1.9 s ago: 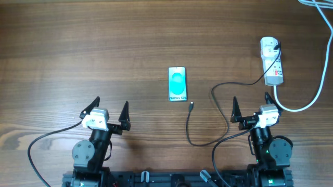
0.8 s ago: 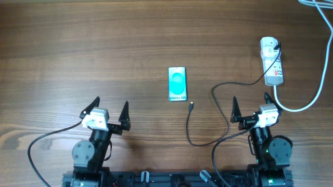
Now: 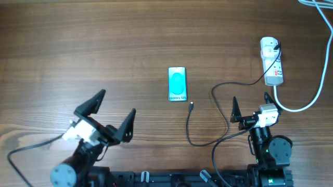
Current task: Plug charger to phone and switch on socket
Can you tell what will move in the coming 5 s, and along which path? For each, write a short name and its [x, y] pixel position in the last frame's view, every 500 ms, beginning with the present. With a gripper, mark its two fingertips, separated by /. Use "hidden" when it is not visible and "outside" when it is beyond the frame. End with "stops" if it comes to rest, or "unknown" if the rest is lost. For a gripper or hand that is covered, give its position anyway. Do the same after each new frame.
robot's left gripper: [105, 89]/[134, 107] [132, 69]/[154, 72] [144, 81]/[172, 83] [167, 87]/[193, 86] [165, 89]/[189, 86] [166, 85]/[190, 83] [165, 86]/[189, 85] [166, 85]/[190, 83] [168, 84]/[192, 82] stops

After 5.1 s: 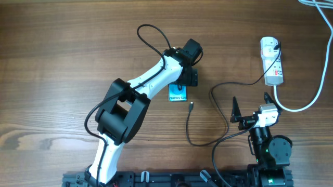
blue-screen smartphone: [177, 84] [177, 84] [177, 84] [177, 84] [175, 77] [172, 68] [169, 59] [166, 56] [163, 52] [160, 49] [160, 49]
robot's left gripper: [167, 81]/[191, 82] [166, 83]/[189, 84] [166, 83]/[189, 84] [168, 84]/[187, 84] [170, 85]/[186, 85] [171, 79]/[190, 79] [163, 64]/[176, 53] [158, 57]/[162, 39] stops

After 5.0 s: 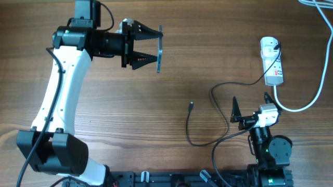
blue-screen smartphone: [160, 49] [160, 49] [157, 48] [155, 46] [155, 46] [155, 46] [153, 47] [150, 50] [150, 52] stops
robot's left gripper: [158, 57]/[161, 37] [158, 57]/[161, 37] [158, 57]/[161, 37] [153, 55]/[155, 34] [153, 55]/[155, 34] [153, 55]/[155, 34] [153, 55]/[155, 34] [146, 59]/[151, 39] [148, 61]/[155, 43] stops
robot's right gripper: [235, 98]/[264, 93] [235, 98]/[264, 93] [235, 98]/[264, 93] [235, 98]/[264, 93] [218, 108]/[234, 98] [228, 103]/[236, 84] [185, 80]/[192, 73] [151, 67]/[179, 62] [151, 59]/[169, 59] [152, 55]/[166, 56] [150, 55]/[162, 55]

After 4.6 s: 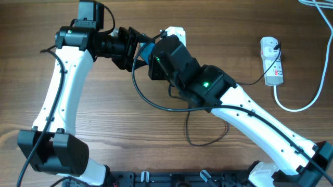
blue-screen smartphone: [149, 52] [149, 52] [149, 52] [150, 52] [154, 53] [161, 55] [155, 53] [153, 51] [144, 58] [135, 64] [126, 69]
robot's left gripper: [147, 62]/[153, 43] [147, 63]/[154, 43] [149, 63]/[155, 43] [149, 63]/[155, 43] [149, 67]/[157, 38] [148, 61]/[154, 39] [150, 56]/[153, 44] [151, 51]/[151, 49] [140, 56]/[140, 55] [121, 69]/[122, 69] [124, 67]/[124, 67]
robot's right gripper: [150, 57]/[164, 57] [150, 55]/[162, 55] [153, 54]/[161, 54] [155, 54]/[158, 54] [160, 53]/[161, 53] [166, 54]/[166, 56] [157, 53]/[157, 54] [156, 50]/[156, 57] [192, 44]/[206, 72] [202, 90]/[226, 105] [197, 107]/[216, 118]

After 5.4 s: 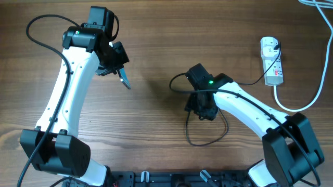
blue-screen smartphone: [121, 70] [121, 70] [121, 71] [121, 71] [121, 71] [121, 71] [121, 71] [121, 71] [121, 71] [121, 71] [152, 45]
robot's left gripper: [118, 66]/[119, 66] [119, 67]/[120, 66] [119, 67]/[120, 67] [119, 67]/[120, 67] [119, 67]/[120, 67] [119, 67]/[120, 67] [119, 67]/[120, 67] [119, 67]/[120, 67] [119, 67]/[120, 67] [119, 67]/[120, 67] [152, 43]/[153, 43]
robot's right gripper: [190, 111]/[204, 116] [183, 113]/[194, 117] [188, 112]/[194, 114] [189, 112]/[193, 113] [190, 112]/[192, 112] [188, 110]/[192, 111] [189, 109]/[194, 110] [190, 109]/[194, 110] [190, 109]/[193, 110] [191, 110]/[191, 110] [177, 102]/[177, 102]

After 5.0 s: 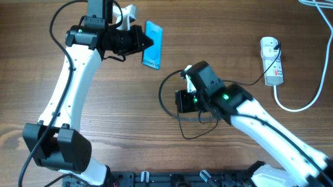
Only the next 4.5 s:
blue-screen smartphone: [152, 45] [168, 47] [175, 48] [174, 46] stops
black charger cable plug: [177, 95] [169, 89] [165, 84] [166, 79] [166, 76] stops
robot's left gripper: [152, 43]/[153, 43] [175, 50]/[175, 50] [172, 43]/[172, 43] [174, 44]/[174, 43] stops
robot's right gripper: [177, 102]/[177, 102] [164, 97]/[165, 97] [165, 87]/[166, 87] [165, 84]/[166, 84] [165, 83]/[165, 83] [166, 83]/[166, 83] [165, 83]/[166, 83] [165, 82]/[165, 83] stops

